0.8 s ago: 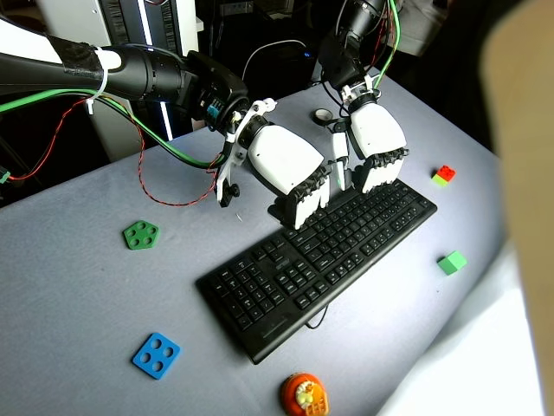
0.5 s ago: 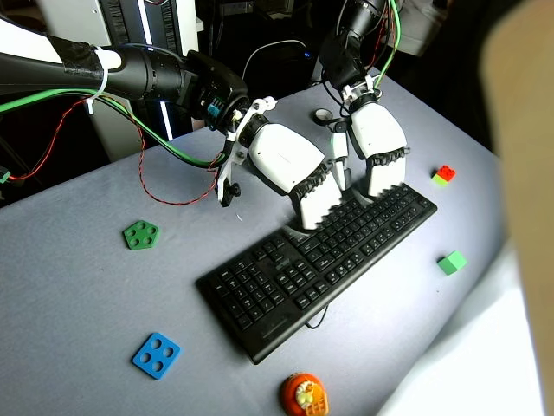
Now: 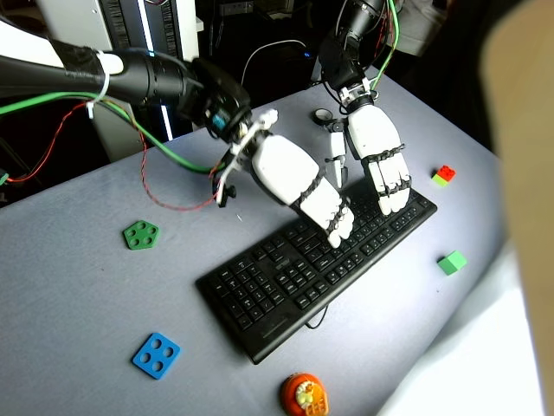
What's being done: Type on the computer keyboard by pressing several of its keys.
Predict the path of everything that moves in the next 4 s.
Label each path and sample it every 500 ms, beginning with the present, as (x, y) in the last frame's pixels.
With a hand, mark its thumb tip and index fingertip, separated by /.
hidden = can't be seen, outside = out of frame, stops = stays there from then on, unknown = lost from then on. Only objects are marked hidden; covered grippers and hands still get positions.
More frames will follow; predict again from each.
left robot hand: (325, 192)/(351, 220) (330, 196)/(352, 221) (334, 198)/(354, 221) (335, 198)/(356, 220) (338, 196)/(363, 223) (344, 189)/(372, 225) (347, 181)/(370, 218) (351, 177)/(370, 212) (345, 176)/(364, 211)
right robot hand: (339, 186)/(386, 213) (337, 184)/(369, 212) (335, 182)/(359, 212) (336, 183)/(361, 213) (340, 183)/(370, 214) (343, 185)/(382, 219) (342, 187)/(383, 223) (341, 185)/(379, 222) (344, 178)/(394, 212)

